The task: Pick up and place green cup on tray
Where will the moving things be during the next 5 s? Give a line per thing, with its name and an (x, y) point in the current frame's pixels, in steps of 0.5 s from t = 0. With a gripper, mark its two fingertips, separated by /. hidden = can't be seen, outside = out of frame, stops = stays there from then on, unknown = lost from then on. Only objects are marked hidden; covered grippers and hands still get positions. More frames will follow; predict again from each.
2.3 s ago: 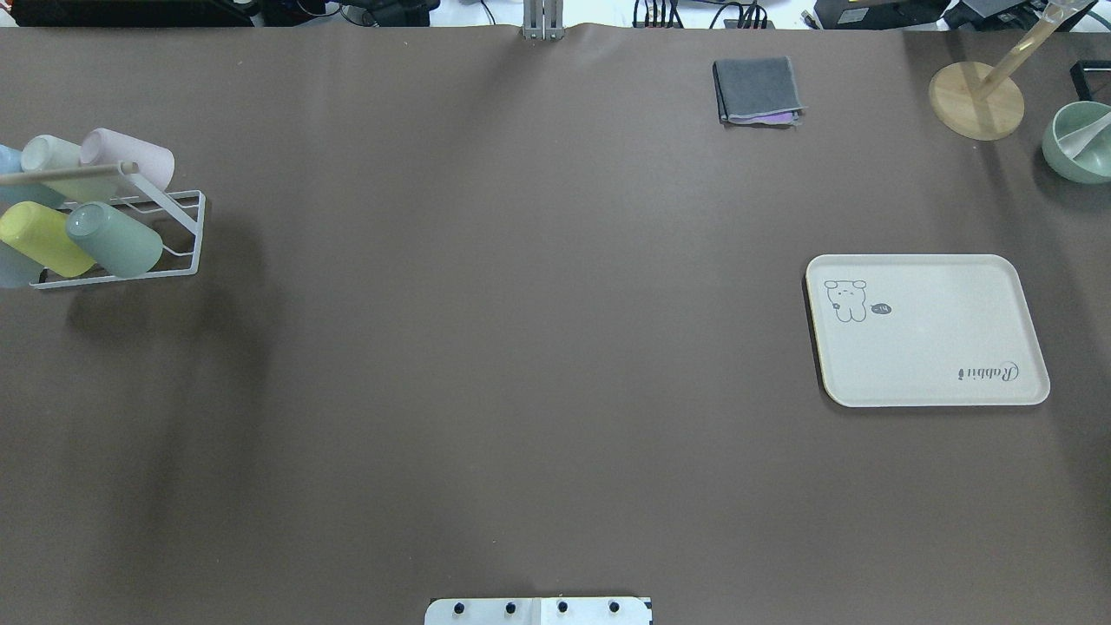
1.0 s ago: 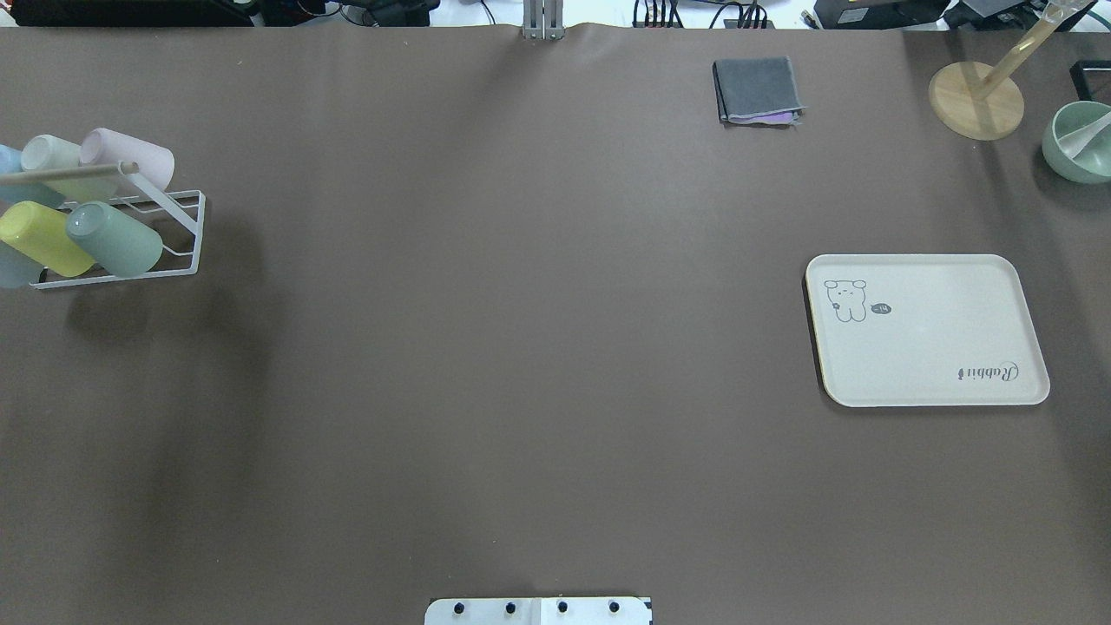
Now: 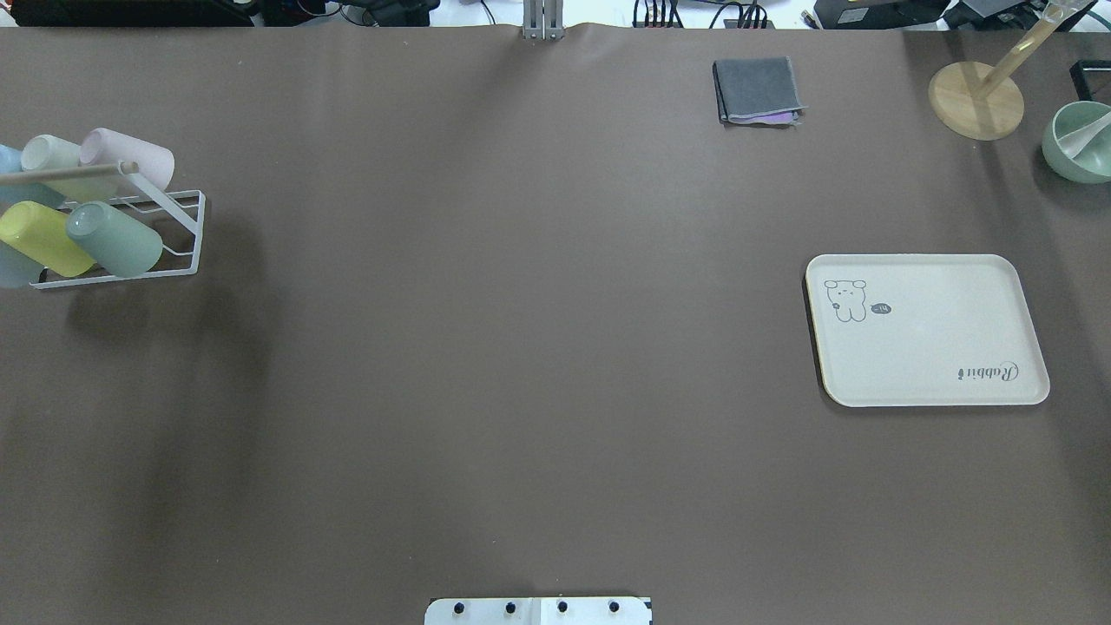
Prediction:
white rabbit-print tray: (927, 330) (927, 330) (927, 330) (927, 330) (927, 330) (927, 330) (927, 330) (927, 330) (927, 330) (918, 323) (846, 309)
robot's left gripper: outside outside outside outside outside outside (9, 186)/(44, 264) (43, 160)/(38, 241) (92, 156)/(64, 229) (127, 191)/(79, 251) (136, 224)/(81, 277)
robot's right gripper: outside outside outside outside (1088, 281)/outside (1048, 300)/(1109, 308) (1026, 313)/(1082, 320) (1019, 321)/(1063, 326) (1016, 320)/(1040, 323) (1017, 317)/(1020, 317) (977, 299)/(980, 300)

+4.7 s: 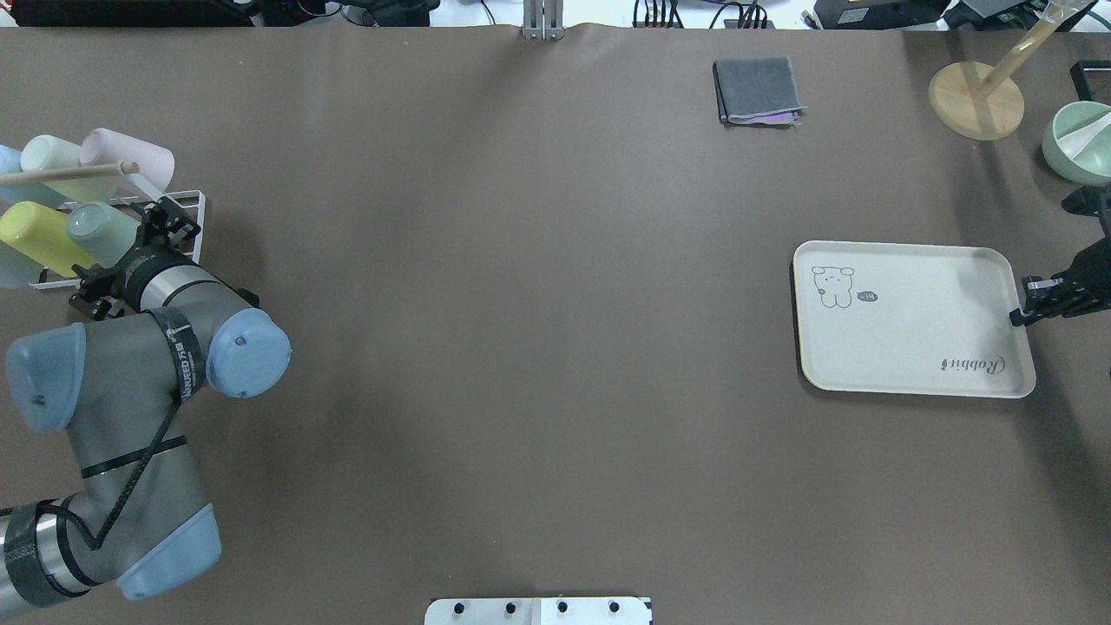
green cup: (115, 240) (115, 240) (115, 240) (113, 240) (112, 238) (109, 236) (100, 228) (77, 207) (54, 186) (75, 170) (145, 157)
white rabbit-print tray: (913, 319) (806, 302) (662, 313) (560, 335) (525, 344) (522, 348) stops
robot's left gripper: (133, 208)/(80, 264) (138, 226)/(83, 277) (154, 228)/(100, 277) (151, 227)/(100, 275) (143, 220)/(93, 267) (135, 219)/(95, 257) (133, 216)/(96, 250) (114, 205)/(77, 241) (82, 176)/(43, 215) (117, 141)/(83, 184) (194, 134)/(170, 182)
robot's right gripper: (1009, 313)/(1012, 314) (939, 288)/(942, 288) (766, 287)/(769, 287) (649, 307)/(652, 307) (625, 319)/(628, 319) (632, 312)/(650, 314) (764, 241)/(826, 246) (1007, 249)/(1076, 247) outside outside outside

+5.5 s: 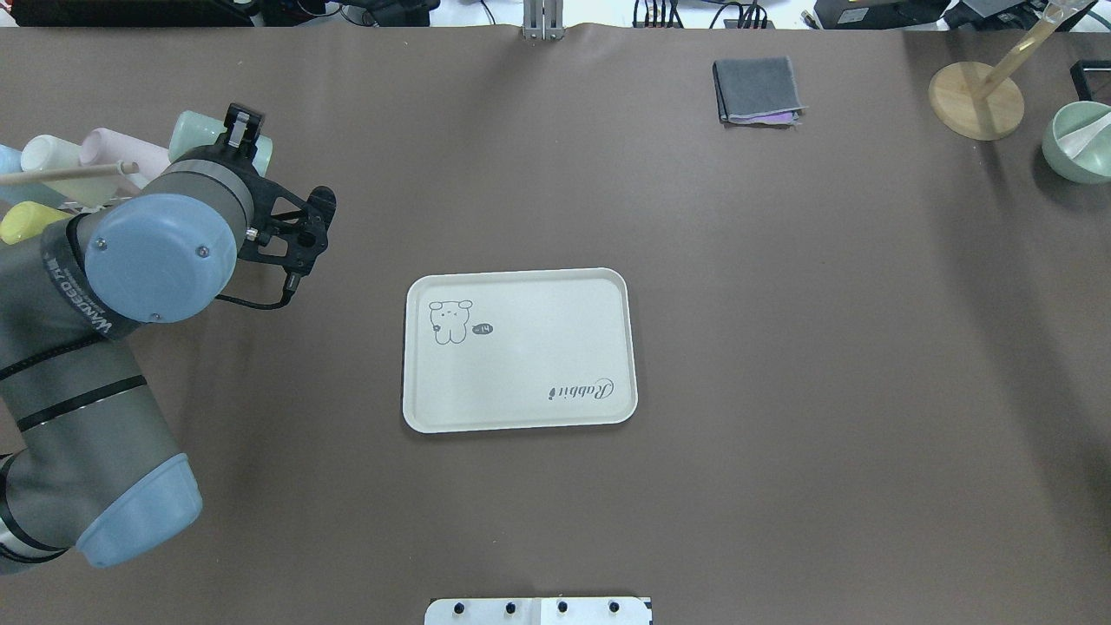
green cup: (220, 144) (268, 143) (338, 180) (451, 234) (513, 266) (536, 290) (537, 303) (533, 310) (527, 316) (515, 325) (505, 328)
robot's left gripper: (251, 131)/(233, 181) (305, 124)/(293, 175) (378, 173)/(377, 225) (458, 208)/(465, 260) (522, 245)/(534, 294) (544, 271)/(560, 315) (537, 287)/(558, 328) (532, 292)/(555, 331) (525, 297)/(548, 336) (508, 293)/(541, 347) (501, 291)/(534, 346)

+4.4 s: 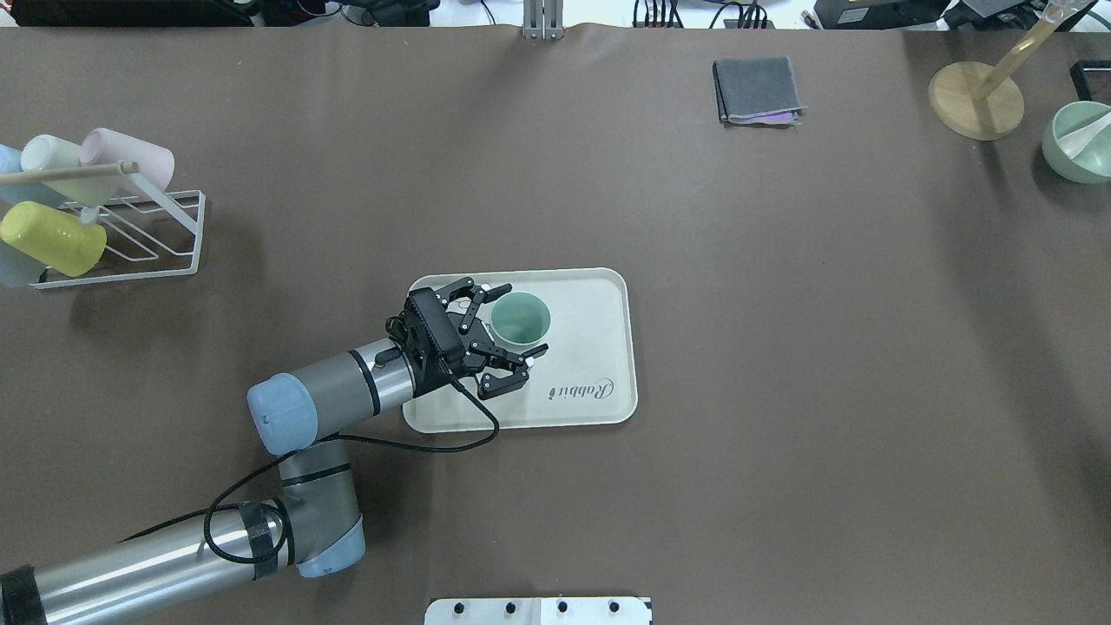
robot's left gripper: (512, 292)/(544, 346) (499, 293)/(532, 347) (512, 275)/(549, 333) (478, 230)/(520, 287) (392, 194)/(438, 251) (335, 173)/(384, 229) (252, 135)/(310, 183) (75, 115)/(141, 141) outside outside outside

